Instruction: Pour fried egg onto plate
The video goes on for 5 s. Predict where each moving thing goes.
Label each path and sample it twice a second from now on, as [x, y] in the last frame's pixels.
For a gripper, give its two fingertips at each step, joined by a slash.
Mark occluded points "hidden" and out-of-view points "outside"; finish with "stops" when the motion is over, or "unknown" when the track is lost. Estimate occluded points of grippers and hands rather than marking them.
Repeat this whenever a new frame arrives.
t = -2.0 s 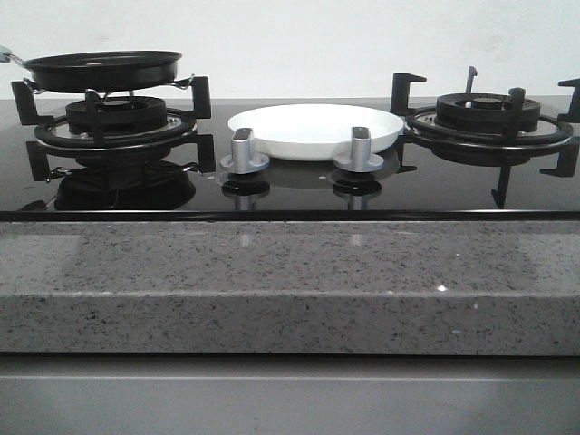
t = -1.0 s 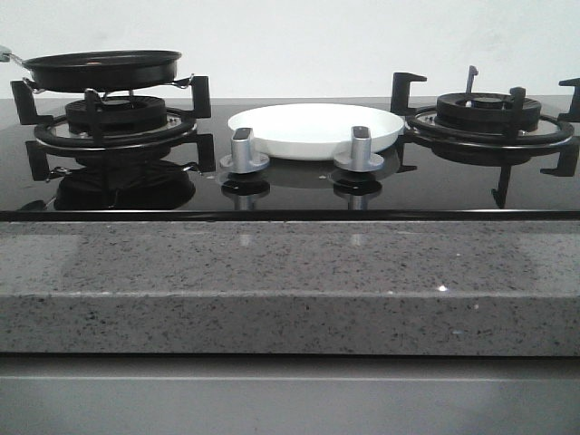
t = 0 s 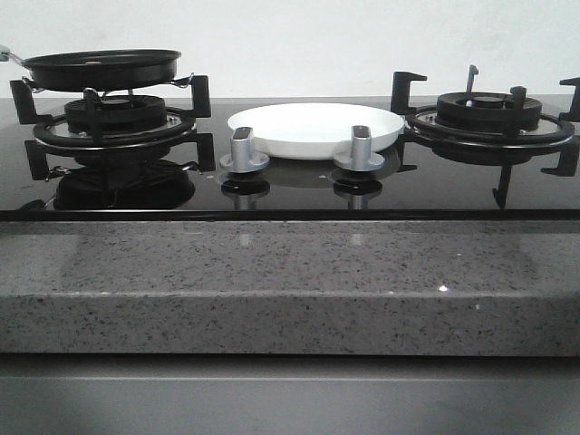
white plate: [316, 130] [316, 130] [316, 130] [316, 130] [316, 130] [316, 130] [315, 128] [310, 108] [304, 46] [308, 77] [313, 108]
robot's right gripper: outside outside outside [505, 3]/outside [403, 29]/[455, 27] [387, 100]/[417, 98] [383, 120]/[407, 118] [386, 79]/[388, 79] [384, 14]/[387, 15] [388, 38]/[391, 39] [402, 79]/[405, 79]

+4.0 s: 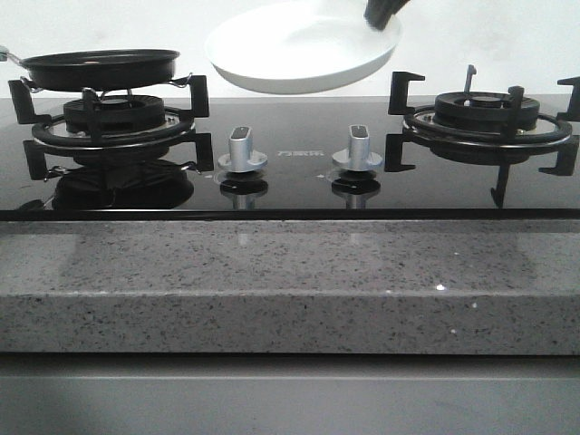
white plate: [304, 46] [308, 77] [313, 108] [314, 120] stops
black frying pan: [101, 71] [101, 71] [101, 71] [101, 71] [101, 71] [101, 71] [101, 71] [103, 66] [102, 15] hidden [257, 2]
fried egg: hidden hidden hidden hidden hidden hidden hidden [97, 66] [95, 13] hidden hidden
robot's right gripper: [384, 14]/[387, 15] [388, 38]/[391, 39] [402, 79]/[405, 79] stops

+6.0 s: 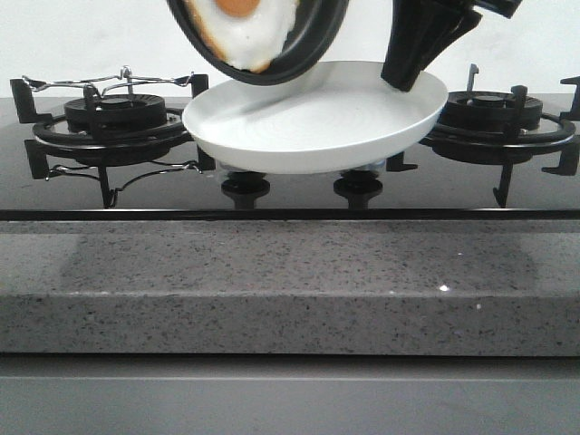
black frying pan: [257, 11] [264, 7] [246, 0] hidden [110, 38] [103, 65] stops
fried egg: [242, 21] [269, 136] stops

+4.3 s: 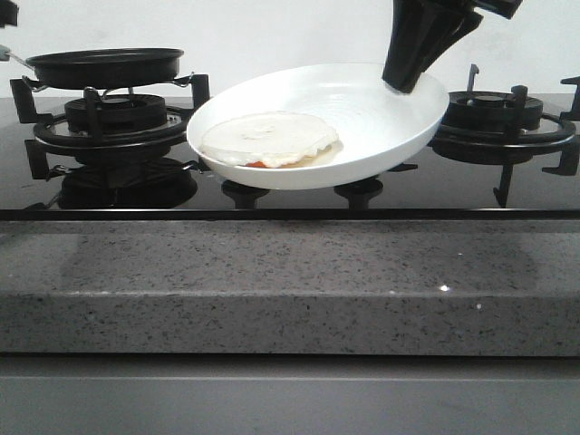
white plate: [317, 126] [317, 126] [317, 126] [317, 125] [305, 96] [306, 87] [317, 115] [314, 126] [313, 133] stops
fried egg: [270, 140] [270, 140] [270, 140] [269, 139] [257, 107] [260, 95] [276, 121] [274, 128] stops
robot's right gripper: [403, 77]/[405, 77] [403, 77]/[405, 77] [403, 77]/[405, 77] [403, 77]/[405, 77] [387, 65]/[390, 65] [399, 51]/[401, 52] [397, 103]/[399, 103] [389, 108]/[403, 111] [392, 65]/[396, 66] [435, 40]/[435, 40] outside

